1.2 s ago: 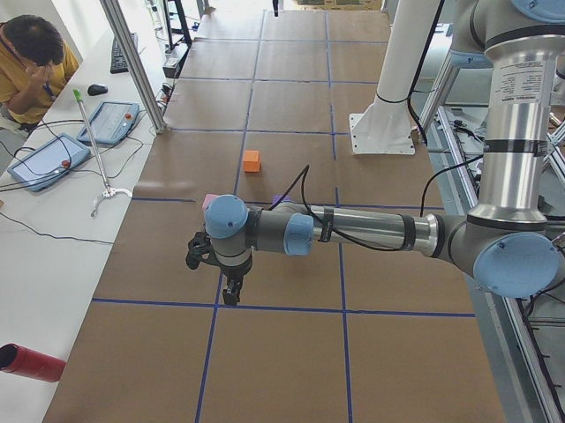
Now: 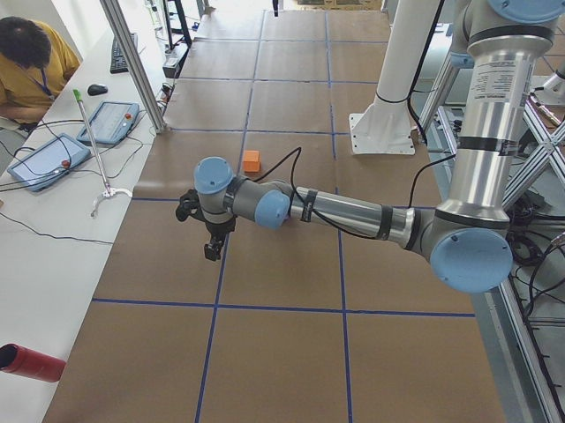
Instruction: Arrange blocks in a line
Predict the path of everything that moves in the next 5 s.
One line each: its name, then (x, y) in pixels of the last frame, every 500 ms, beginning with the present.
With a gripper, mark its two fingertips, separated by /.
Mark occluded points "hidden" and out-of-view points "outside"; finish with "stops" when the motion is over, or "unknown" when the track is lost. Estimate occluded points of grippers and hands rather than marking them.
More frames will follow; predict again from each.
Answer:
orange block: (252, 161) (252, 161) (252, 161) (252, 161) (251, 167) (250, 174) (251, 185) (252, 204) stops
black robot gripper: (211, 260)/(216, 254) (221, 193)/(225, 187) (232, 169)/(234, 162) (243, 166)/(245, 159) (246, 172)/(247, 164) (246, 181)/(248, 172) (247, 193)/(249, 183) (249, 212)/(251, 201) (233, 210)/(235, 200) (216, 213)/(219, 206) (202, 257)/(206, 249)

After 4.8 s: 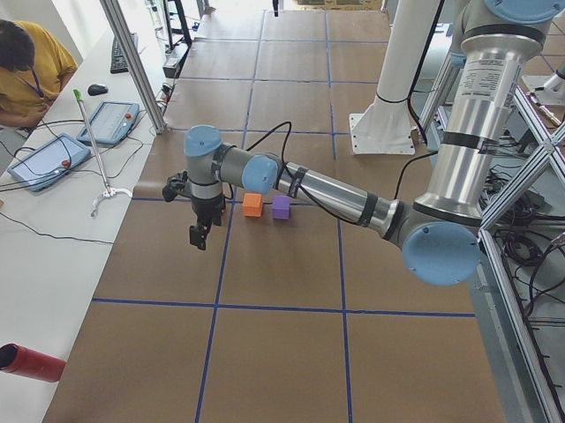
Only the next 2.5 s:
black robot gripper: (199, 249)/(203, 241) (209, 274)/(214, 266) (220, 298)/(225, 291) (227, 315)/(232, 307) stops

